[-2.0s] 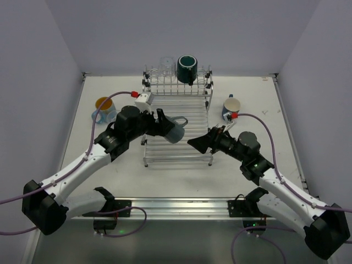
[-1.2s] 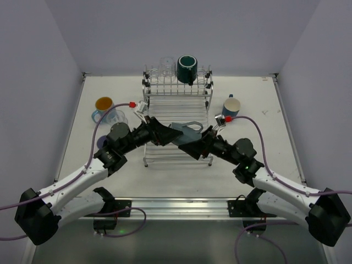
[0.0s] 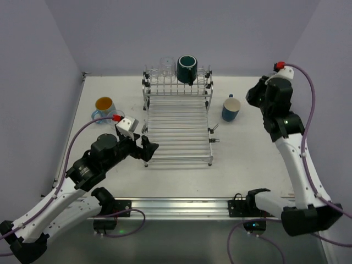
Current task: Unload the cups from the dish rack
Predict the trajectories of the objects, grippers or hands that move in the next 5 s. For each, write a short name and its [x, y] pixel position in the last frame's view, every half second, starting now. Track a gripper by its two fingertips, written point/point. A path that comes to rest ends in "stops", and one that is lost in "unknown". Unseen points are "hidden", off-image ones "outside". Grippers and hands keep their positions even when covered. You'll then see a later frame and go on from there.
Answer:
clear glass tumbler: [167, 67] [167, 67] [167, 67] [167, 67] [167, 67] [167, 67] [167, 67] [167, 67] [167, 67] [166, 66] [173, 86]
robot's left gripper: [141, 136]/[158, 145] [144, 137]/[159, 148] [143, 136]/[159, 147] [144, 135]/[160, 145] [152, 91]/[173, 96] [159, 61]/[179, 66] [158, 63]/[176, 68] [159, 63]/[175, 68] [161, 64]/[175, 69] [157, 62]/[172, 66] [157, 80]/[169, 84]
robot's right gripper: [251, 90]/[253, 91] [251, 100]/[252, 101] [245, 105]/[248, 106] [244, 91]/[260, 100] [234, 115]/[246, 123] [232, 117]/[244, 122] [230, 119]/[242, 124] [230, 119]/[241, 124] [229, 120]/[240, 124] [228, 120]/[239, 124] [216, 127]/[225, 123]

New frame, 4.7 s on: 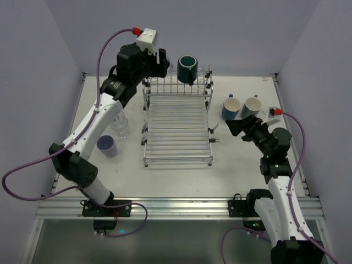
clear glass tumbler: [166, 65] [177, 97] [186, 114] [192, 117] [207, 118] [235, 119] [234, 132] [234, 136] stops
robot's left gripper: [153, 59]/[169, 63] [165, 95]/[173, 100] [180, 110]/[184, 117] [182, 115]/[185, 122] [158, 108]/[172, 118] [139, 122]/[157, 130] [139, 122]/[157, 131] [145, 117]/[163, 126] [169, 72]/[190, 75] [173, 60]/[194, 61] [178, 60]/[199, 63]
robot's right gripper: [227, 120]/[239, 124] [208, 129]/[215, 122] [188, 133]/[190, 125] [188, 125]/[188, 125] [204, 124]/[205, 124] [230, 128]/[231, 128] [226, 135]/[227, 135] [219, 126]/[233, 127] [216, 125]/[232, 126] [212, 128]/[227, 128] [208, 129]/[224, 128]

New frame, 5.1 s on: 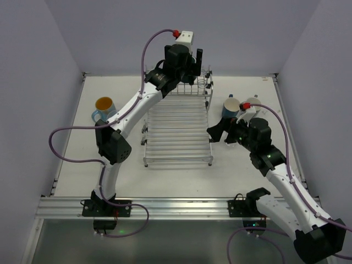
dark green mug: [187, 69] [187, 69] [188, 69] [189, 83] [196, 109] [203, 118] [207, 122] [215, 121] [258, 127] [260, 136] [257, 136]
robot's left gripper: [179, 61]/[199, 64] [180, 62]/[199, 66] [181, 62]/[199, 65] [177, 76]/[192, 80] [191, 106]/[200, 109] [199, 113]/[204, 116] [196, 114]/[204, 117] [154, 107]/[170, 114] [124, 122]/[144, 129] [127, 130]/[147, 138] [127, 129]/[147, 137]
robot's right gripper: [208, 129]/[223, 128] [207, 130]/[222, 129] [206, 127]/[220, 126] [206, 121]/[212, 119] [203, 124]/[206, 120] [201, 125]/[201, 121] [203, 127]/[203, 126] [211, 118]/[211, 118] [256, 123]/[257, 124] [255, 131]/[256, 131] [248, 122]/[260, 130]

